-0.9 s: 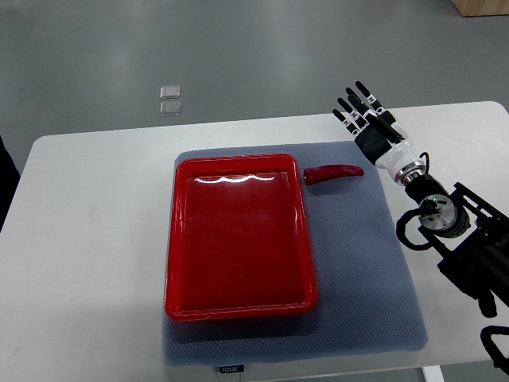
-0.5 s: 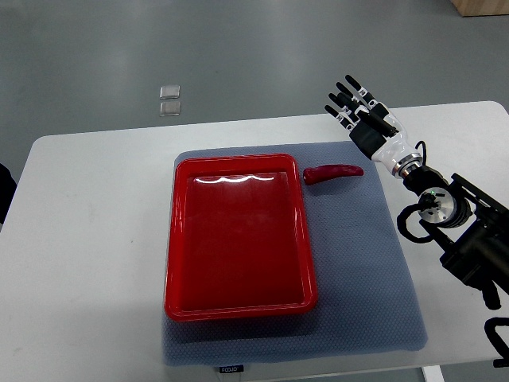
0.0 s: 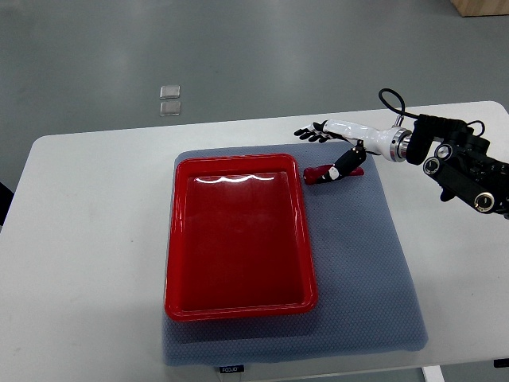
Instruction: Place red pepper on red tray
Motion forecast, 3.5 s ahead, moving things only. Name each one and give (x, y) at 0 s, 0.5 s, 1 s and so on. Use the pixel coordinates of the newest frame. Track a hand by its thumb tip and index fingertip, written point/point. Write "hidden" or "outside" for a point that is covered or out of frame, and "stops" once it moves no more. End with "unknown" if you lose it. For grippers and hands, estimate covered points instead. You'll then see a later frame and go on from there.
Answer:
red pepper: (333, 173) (333, 173) (336, 177) (341, 159) (293, 163) (231, 200) (230, 212) (228, 218)
black and white robot hand: (319, 181)/(297, 134) (326, 193)/(301, 154) (333, 190)/(317, 169) (339, 169)/(326, 154) (295, 174)/(278, 157) (236, 209)/(217, 196) (236, 217)/(213, 201) (243, 204)/(211, 163)

